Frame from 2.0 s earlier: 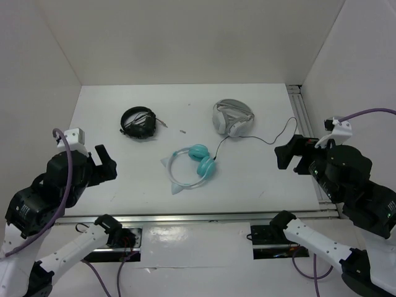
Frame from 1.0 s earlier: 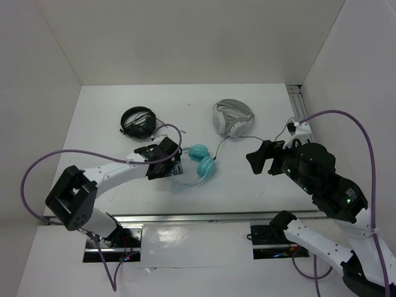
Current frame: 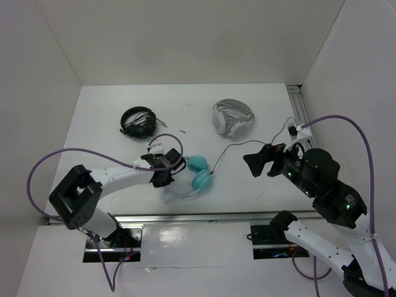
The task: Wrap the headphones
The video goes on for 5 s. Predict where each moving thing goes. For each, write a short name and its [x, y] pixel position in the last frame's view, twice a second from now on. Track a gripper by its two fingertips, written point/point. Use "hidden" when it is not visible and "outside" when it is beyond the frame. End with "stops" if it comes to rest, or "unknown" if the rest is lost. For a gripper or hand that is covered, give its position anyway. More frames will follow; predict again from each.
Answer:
teal cat-ear headphones with black cable: [188, 178] [160, 148] [142, 142] [143, 140] [144, 141] [174, 168] [192, 194] [190, 195] [188, 188] [194, 195] [202, 193]
robot's left gripper: [163, 182]/[163, 182] [129, 150]/[129, 150] [107, 140]/[107, 140] [105, 136]/[105, 136] [106, 139]/[106, 139] [147, 152]/[147, 152] [175, 168]/[175, 168] [172, 169]/[172, 169] [167, 161]/[167, 161] [175, 172]/[175, 172] [181, 172]/[181, 172]
robot's right gripper: [244, 155]/[264, 150] [224, 156]/[241, 146] [199, 162]/[211, 149] [203, 164]/[205, 162] [218, 151]/[218, 151] [223, 142]/[223, 142] [220, 150]/[220, 150] [214, 158]/[214, 158] [206, 160]/[206, 160] [213, 146]/[213, 146] [211, 147]/[211, 147]

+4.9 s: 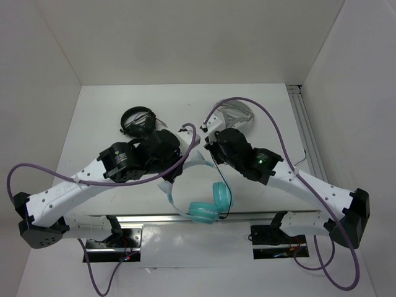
teal cat-ear headphones with black cable: [201, 193] [205, 196] [201, 196] [197, 175] [195, 160] [193, 157] [187, 158] [183, 167] [191, 190] [188, 198] [185, 201]
robot's left gripper: [181, 172]/[181, 172] [189, 174]/[189, 174] [183, 169]/[183, 169] [169, 153]/[169, 153] [165, 144]/[165, 144] [162, 142]/[162, 142] [157, 146]/[157, 146] [152, 154]/[152, 154] [165, 174]/[165, 174] [165, 180]/[165, 180] [159, 183]/[159, 183]
robot's right gripper: [212, 147]/[212, 147] [205, 148]/[209, 144] [192, 169]/[200, 157] [185, 174]/[192, 163] [184, 176]/[188, 170] [184, 173]/[185, 173] [194, 157]/[194, 157] [226, 137]/[226, 137] [243, 127]/[243, 127] [245, 118]/[245, 118] [251, 116]/[251, 116]

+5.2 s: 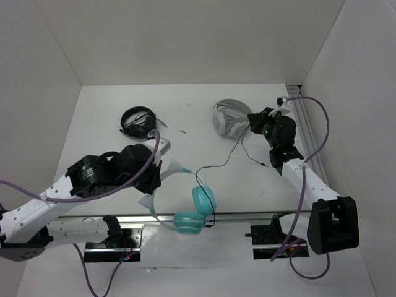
teal cat-ear headphones with black cable: [184, 202] [193, 183] [184, 148] [176, 137] [160, 132] [163, 142] [162, 143] [156, 138] [163, 141] [181, 170] [198, 200]
robot's left gripper: [159, 183]/[159, 183] [169, 170]/[169, 170] [150, 148]/[150, 148] [144, 143]/[144, 143] [119, 133]/[119, 133] [130, 140]/[130, 140] [128, 142]/[128, 142] [116, 139]/[116, 139] [131, 139]/[131, 139] [157, 157]/[157, 157] [183, 179]/[183, 179]
robot's right gripper: [250, 115]/[250, 115] [222, 129]/[222, 129] [208, 148]/[208, 148] [213, 149]/[213, 149] [216, 150]/[236, 147] [197, 163]/[209, 148] [190, 157]/[195, 152] [213, 149]/[213, 149] [216, 148]/[216, 148] [224, 137]/[224, 137] [216, 147]/[216, 147]

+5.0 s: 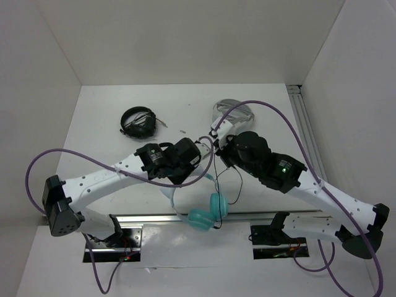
teal cat-ear headphones with black cable: [198, 200] [197, 204] [196, 198] [194, 177] [182, 150] [163, 127] [148, 127] [159, 150] [187, 181] [195, 185] [190, 180]
robot's left gripper: [183, 179]/[183, 179] [181, 176]/[181, 176] [177, 168]/[177, 168] [169, 155]/[169, 155] [148, 139]/[148, 139] [127, 129]/[127, 129] [116, 135]/[116, 135] [130, 150]/[130, 150] [162, 169]/[162, 169] [175, 172]/[175, 172] [173, 176]/[173, 176]
robot's right gripper: [216, 147]/[216, 147] [214, 150]/[214, 150] [207, 156]/[207, 156] [189, 161]/[192, 155] [179, 176]/[182, 171] [180, 197]/[180, 197] [172, 210]/[172, 210] [175, 185]/[175, 185] [208, 148]/[208, 148] [218, 138]/[218, 138] [210, 142]/[210, 142]

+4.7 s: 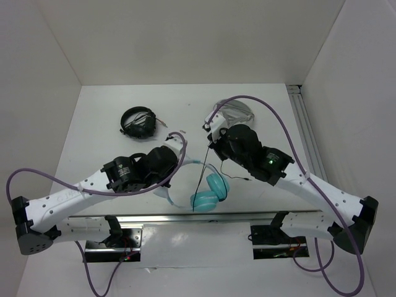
teal cat-ear headphones with black cable: [197, 187] [186, 175] [160, 150] [142, 135] [149, 141] [169, 159] [191, 180] [193, 185] [192, 184] [190, 178] [188, 164]
robot's left gripper: [171, 174]/[171, 174] [166, 172]/[166, 172] [128, 154]/[128, 154] [111, 146]/[111, 146] [124, 147]/[124, 147] [144, 155]/[144, 155] [166, 171]/[166, 171] [167, 171]/[167, 171] [167, 173]/[167, 173] [154, 160]/[154, 160] [162, 159]/[162, 159]
robot's right gripper: [212, 141]/[212, 141] [211, 140]/[211, 140] [213, 139]/[213, 139] [201, 155]/[201, 155] [190, 149]/[190, 149] [181, 151]/[181, 151] [204, 141]/[204, 141] [220, 129]/[220, 129] [195, 142]/[195, 142] [192, 146]/[192, 146] [182, 157]/[187, 148]

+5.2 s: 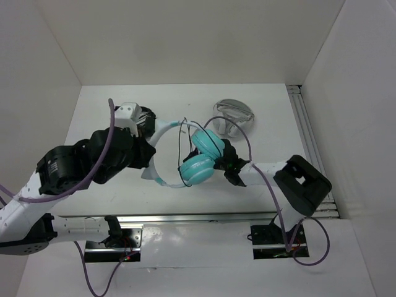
teal cat-ear headphones with black cable: [187, 153] [178, 128] [177, 130] [177, 134] [166, 136] [164, 147] [168, 165] [186, 190] [188, 199] stops
robot's left gripper: [154, 149]/[154, 149] [143, 131]/[143, 131] [145, 134]/[145, 134] [145, 137]/[145, 137] [133, 142]/[133, 142] [123, 147]/[123, 147] [142, 161]/[142, 161] [165, 177]/[165, 177] [170, 183]/[170, 183] [168, 184]/[168, 184] [165, 183]/[165, 183]
robot's right gripper: [178, 168]/[182, 161] [176, 174]/[176, 174] [172, 166]/[184, 154] [169, 153]/[171, 151] [169, 176]/[169, 176] [155, 200]/[155, 200] [164, 202]/[164, 202] [181, 204]/[182, 202] [200, 193]/[201, 186] [203, 183]/[206, 172] [203, 176]/[208, 164]

